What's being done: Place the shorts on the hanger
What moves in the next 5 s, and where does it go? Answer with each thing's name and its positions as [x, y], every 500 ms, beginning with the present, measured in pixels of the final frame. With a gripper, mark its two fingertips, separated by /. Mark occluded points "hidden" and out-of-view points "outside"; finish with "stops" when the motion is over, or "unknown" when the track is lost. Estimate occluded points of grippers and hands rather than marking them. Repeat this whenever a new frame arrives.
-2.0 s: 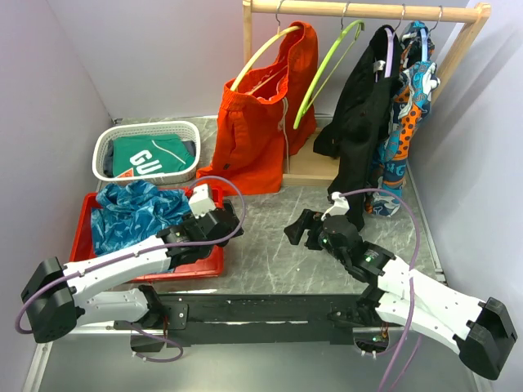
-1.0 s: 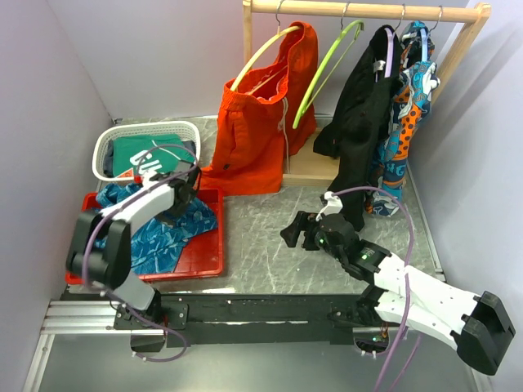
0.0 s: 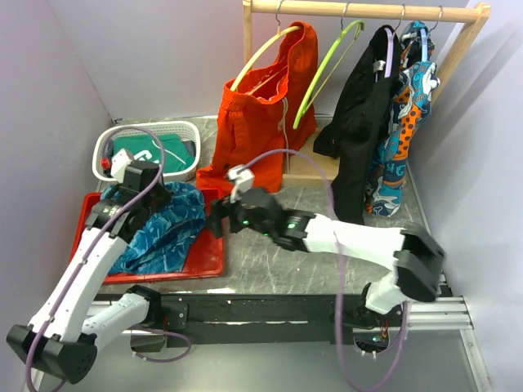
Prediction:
blue patterned shorts: [155, 226] [159, 217] [163, 212] [175, 206] [216, 195] [239, 223] [238, 225] [240, 226] [241, 226] [241, 226] [246, 218]
robot's left gripper: [167, 191]/[167, 191] [159, 170]/[159, 170] [155, 163]/[155, 163] [161, 162]/[161, 162] [227, 158]/[227, 158] [210, 210]/[230, 207] [240, 255]/[249, 255] [245, 259]/[251, 258] [243, 260]/[252, 259] [243, 263]/[251, 262] [246, 252]/[246, 252]
robot's right gripper: [205, 222]/[227, 210] [194, 225]/[218, 212] [187, 205]/[207, 199] [219, 165]/[219, 165] [259, 150]/[259, 150] [285, 191]/[285, 191] [290, 198]/[290, 198] [299, 204]/[299, 204] [301, 208]/[301, 208] [301, 208]/[301, 208] [306, 206]/[306, 206]

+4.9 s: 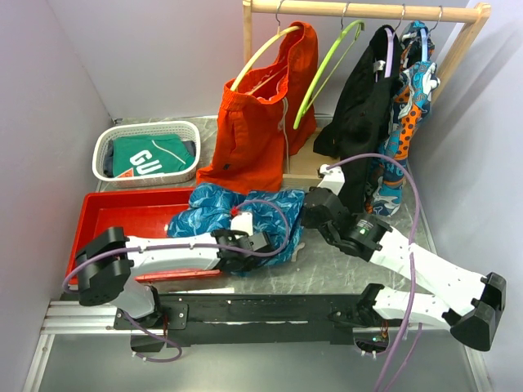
blue patterned shorts: [242, 225] [265, 186] [294, 213] [303, 234] [304, 242] stops
lime green hanger: [329, 69] [329, 69] [329, 69] [329, 69] [329, 69] [329, 69] [333, 69] [335, 68] [343, 67] [344, 70] [347, 100]
robot's left gripper: [245, 261]/[245, 261] [253, 170]/[253, 170] [236, 124]/[236, 124] [222, 222]/[222, 222] [229, 225]/[229, 225] [233, 220]/[233, 220] [233, 218]/[233, 218] stops
robot's right gripper: [303, 207]/[303, 207] [337, 162]/[337, 162] [370, 133]/[370, 133] [309, 235]/[313, 235] [296, 182]/[322, 188] [302, 69]/[332, 84] [309, 97]/[329, 105] [336, 96]/[346, 99] [335, 90]/[339, 91] [343, 85]/[347, 86] [347, 104]/[351, 105]

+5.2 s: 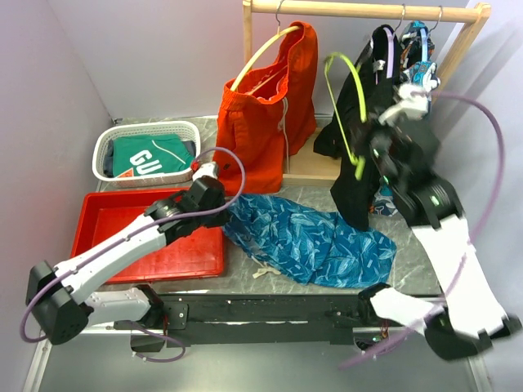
blue patterned shorts: [306, 243] [306, 243] [306, 243] [306, 242] [304, 239] [284, 237] [271, 239] [269, 237] [268, 237] [271, 238] [275, 236]
lime green hanger: [347, 110] [329, 208] [308, 237] [306, 232] [301, 224] [276, 223] [249, 225] [248, 223] [249, 223] [246, 224] [240, 225]
robot's left gripper: [229, 214]/[229, 214] [239, 201]/[239, 201] [232, 197]/[232, 197] [232, 196]/[232, 196] [240, 196]/[240, 196] [234, 195]/[234, 195] [209, 210]/[234, 210] [219, 191]/[241, 193] [236, 187]/[249, 189] [234, 189]/[235, 189] [221, 184]/[222, 184]
robot's right gripper: [354, 125]/[358, 125] [342, 220]/[345, 219] [331, 250]/[334, 249] [327, 244]/[329, 243] [320, 239]/[322, 237] [283, 241]/[285, 239] [265, 241]/[267, 238] [264, 240]/[266, 238] [264, 240]/[266, 238] [263, 235]/[275, 224] [275, 228]/[290, 224]

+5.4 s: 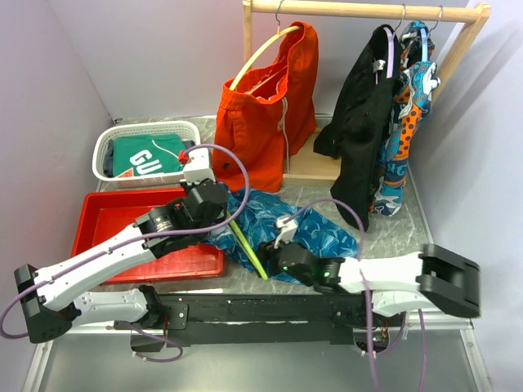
blue patterned shorts: [278, 235] [278, 234] [278, 234] [278, 235] [281, 239] [285, 242] [289, 243] [287, 244] [282, 243] [278, 242] [280, 239]
lime green hanger: [234, 226] [231, 225] [230, 224] [229, 221] [235, 217] [241, 218] [243, 222] [241, 221] [241, 216] [240, 212] [242, 202]
red plastic tray: [149, 234] [149, 234] [149, 234] [149, 234] [151, 233] [154, 231] [157, 229] stops
robot's left gripper: [213, 183]/[215, 183] [211, 182]/[212, 182] [211, 181]/[212, 181] [203, 179]/[204, 179] [194, 179]/[195, 179] [203, 176]/[203, 176] [202, 177]/[203, 177] [211, 174]/[211, 173] [211, 174]/[212, 173] [215, 173]/[216, 173] [216, 171]/[216, 170]
robot's right gripper: [249, 259]/[265, 252] [237, 258]/[256, 251] [259, 252]/[259, 252] [273, 233]/[273, 233] [280, 232]/[280, 232] [286, 243]/[286, 243] [285, 242]/[285, 242] [261, 246]/[261, 246] [266, 237]/[266, 237] [259, 236]/[259, 236] [266, 223]/[266, 223]

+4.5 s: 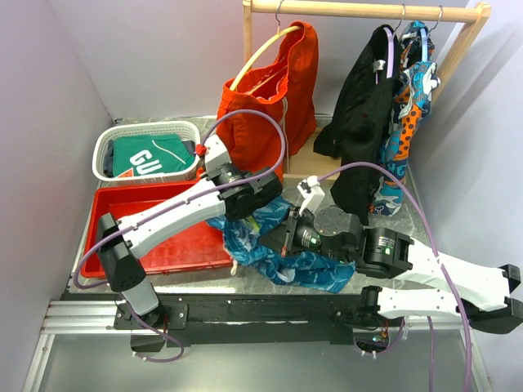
blue patterned shorts: [278, 242] [280, 239] [275, 223] [266, 208] [276, 220] [283, 229] [280, 236] [281, 240] [283, 245] [284, 244] [287, 232]
lime green hanger: [240, 212] [242, 202] [241, 184] [242, 186] [247, 194] [252, 198] [255, 202] [262, 209] [272, 216] [282, 217] [290, 203]
robot's left gripper: [215, 173]/[216, 173] [216, 171]/[216, 170] [205, 170]/[205, 170] [226, 172]/[226, 172] [226, 174]/[227, 174] [232, 173]/[233, 173] [237, 177]/[237, 177] [247, 182]/[247, 183] [245, 182]/[260, 187] [238, 173]/[274, 181] [243, 171]/[277, 179]
robot's right gripper: [259, 236]/[259, 236] [266, 223]/[266, 223] [272, 182]/[272, 182] [238, 167]/[238, 167] [263, 173]/[263, 173] [281, 178]/[294, 176] [306, 209]/[327, 190] [282, 235]/[296, 215] [289, 234]/[292, 231] [303, 237]/[305, 234] [310, 235]/[313, 232]

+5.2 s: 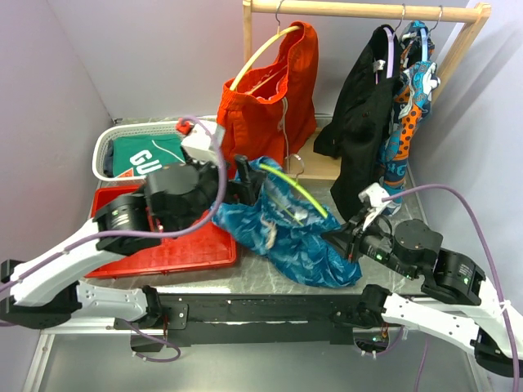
blue patterned shorts: [288, 227] [324, 188] [325, 181] [318, 166] [324, 150] [329, 140] [325, 132] [321, 130] [319, 130] stops
lime green hanger: [293, 197] [357, 143] [337, 119] [342, 98] [357, 83] [357, 71] [351, 61] [340, 60] [338, 64] stops
robot's left gripper: [232, 164]/[266, 172] [227, 162]/[260, 170] [231, 174]/[265, 177] [232, 191]/[265, 193] [235, 195]/[267, 198] [236, 201]/[267, 204] [236, 202]/[268, 204] [236, 202]/[267, 204] [235, 203]/[266, 205] [234, 205]/[265, 206] [235, 218]/[265, 219]
robot's right gripper: [319, 231]/[322, 229] [362, 186]/[366, 187] [331, 152]/[336, 153] [327, 119]/[332, 120] [346, 104]/[351, 105] [341, 98]/[346, 99] [336, 88]/[341, 89] [327, 83]/[331, 84] [316, 83]/[332, 87] [317, 118]/[340, 125] [297, 186]/[318, 189]

